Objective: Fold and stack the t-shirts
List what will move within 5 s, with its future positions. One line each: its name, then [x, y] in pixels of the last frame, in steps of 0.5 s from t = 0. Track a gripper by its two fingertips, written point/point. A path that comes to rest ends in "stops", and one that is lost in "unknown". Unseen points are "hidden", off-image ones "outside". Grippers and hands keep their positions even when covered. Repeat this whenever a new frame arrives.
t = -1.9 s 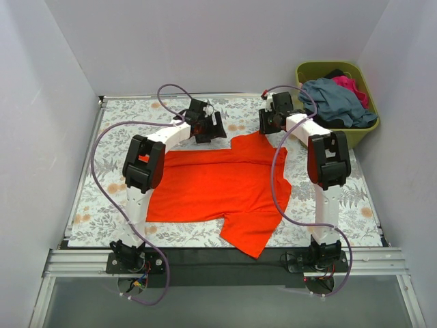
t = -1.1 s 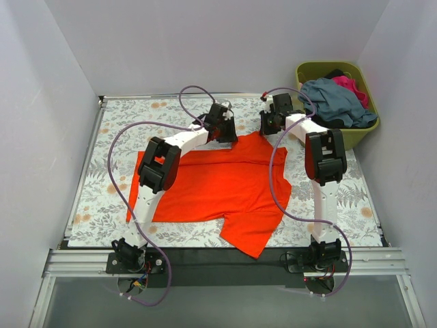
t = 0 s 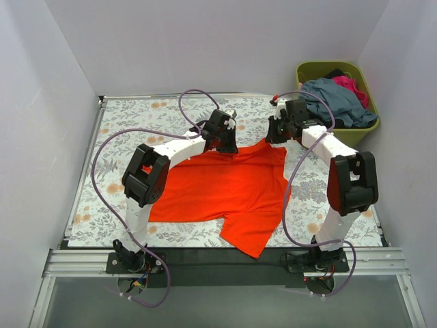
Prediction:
orange-red t-shirt: [214, 194] [214, 196] [214, 197] [213, 197] [213, 197] [213, 197] [208, 189] stops
robot's left gripper: [237, 152]/[239, 152] [236, 169]/[238, 169] [233, 180]/[236, 180] [222, 187]/[239, 188] [170, 155]/[188, 146] [151, 157]/[163, 149] [146, 147]/[156, 138] [139, 153]/[155, 140] [134, 166]/[147, 154] [131, 167]/[138, 159] [133, 165]/[135, 163]
robot's right gripper: [266, 140]/[266, 140] [268, 158]/[269, 158] [269, 175]/[269, 175] [267, 181]/[270, 181] [274, 157]/[279, 158] [276, 157]/[280, 158] [278, 154]/[281, 154] [257, 145]/[265, 144] [233, 160]/[240, 156] [229, 171]/[235, 165] [219, 167]/[225, 161]

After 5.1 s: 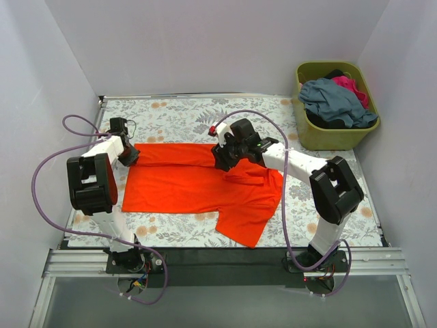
robot's left gripper: [132, 165]/[135, 163] [128, 165]/[132, 162] [123, 170]/[138, 157] [138, 178]/[155, 167] [142, 178]/[159, 168] [167, 163]/[185, 156] [151, 150]/[164, 140] [145, 147]/[157, 136] [144, 148]/[157, 135] [148, 164]/[166, 152] [149, 182]/[167, 172]
robot's right gripper: [215, 167]/[221, 160] [227, 178]/[233, 171] [229, 183]/[235, 175] [230, 182]/[230, 181] [227, 194]/[233, 189] [264, 154]/[268, 153] [267, 150]/[270, 150] [274, 146]/[277, 146] [272, 138]/[279, 138] [256, 165]/[264, 163] [255, 176]/[260, 174]

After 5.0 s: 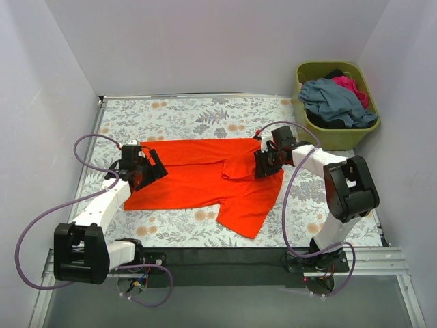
orange-red t-shirt: [208, 182] [208, 182] [208, 182] [207, 182] [207, 181] [207, 181] [213, 177] stops
robot's left gripper: [149, 182]/[167, 172] [149, 182]/[167, 172] [149, 182]/[167, 172] [149, 182]/[166, 172] [146, 183]/[164, 173] [142, 190]/[159, 178] [144, 182]/[160, 170] [132, 195]/[145, 181] [131, 205]/[140, 195] [135, 200]/[137, 198] [137, 198]/[139, 196]
robot's right gripper: [255, 177]/[260, 175] [254, 174]/[254, 174] [256, 183]/[257, 183] [257, 182]/[257, 181] [254, 189]/[259, 188] [273, 178]/[279, 178] [285, 177]/[290, 179] [285, 172]/[294, 174] [282, 177]/[291, 179] [279, 190]/[289, 192] [281, 191]/[288, 193]

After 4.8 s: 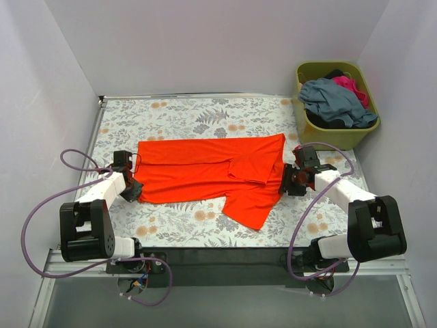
orange-red t-shirt: [215, 176] [215, 176] [216, 177] [216, 178] [217, 177] [217, 173] [217, 169] stops
robot's left gripper: [136, 199]/[138, 197] [138, 197]/[139, 195] [138, 198]/[140, 196] [135, 189]/[137, 187] [132, 190]/[134, 187] [130, 188]/[132, 186] [133, 179]/[134, 177] [135, 181]/[137, 179] [135, 176]/[137, 174] [136, 172]/[137, 170] [130, 179]/[131, 177]
robot's right gripper: [280, 191]/[288, 193] [279, 192]/[286, 193] [284, 193]/[284, 193] [288, 195]/[288, 195] [289, 189]/[289, 189] [288, 183]/[288, 183] [285, 170]/[285, 170] [287, 169]/[288, 169] [286, 169]/[286, 169] [285, 167]/[286, 167] [286, 173]/[287, 173]

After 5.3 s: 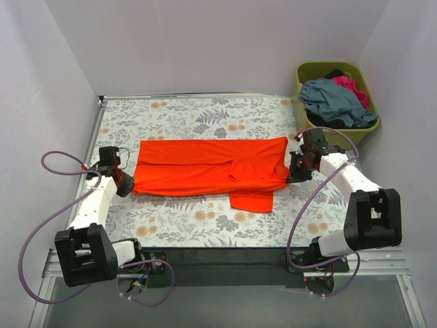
orange-red t-shirt: [214, 171] [215, 169] [216, 167] [217, 166] [217, 165] [218, 165] [218, 165] [218, 165] [217, 165] [216, 164] [214, 160]
robot's left gripper: [129, 191]/[131, 189] [130, 191]/[132, 189] [131, 177]/[133, 175] [136, 178]/[137, 176] [135, 175]/[137, 173] [130, 175]/[140, 165] [158, 183]/[175, 168] [206, 198]/[223, 190] [224, 195]/[235, 191] [229, 194]/[231, 193] [230, 159]/[232, 158]
robot's right gripper: [287, 181]/[287, 181] [285, 174]/[285, 174] [284, 167]/[285, 167] [287, 167]/[287, 167] [288, 166]/[288, 166] [285, 163]/[292, 164] [273, 189]/[284, 190] [263, 199]/[273, 200] [263, 203]/[270, 204] [264, 202]/[264, 203] [264, 148]/[264, 148]

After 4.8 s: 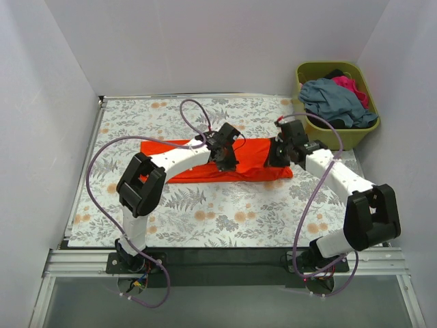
robot's left gripper: [232, 170]/[235, 169] [228, 152]/[230, 151] [226, 152]/[229, 151] [218, 155]/[222, 153] [204, 154]/[221, 145] [163, 170]/[179, 157] [133, 178]/[143, 166] [129, 188]/[135, 179] [134, 184]/[139, 177] [134, 185]/[136, 183] [128, 195]/[132, 186]
robot's right gripper: [265, 165]/[265, 165] [261, 142]/[261, 142] [257, 136]/[258, 136] [258, 140]/[263, 140] [259, 151]/[268, 151] [241, 159]/[248, 158] [199, 174]/[204, 170] [200, 174]/[205, 169] [200, 175]/[205, 171] [213, 178]/[217, 176] [215, 181]/[219, 179]

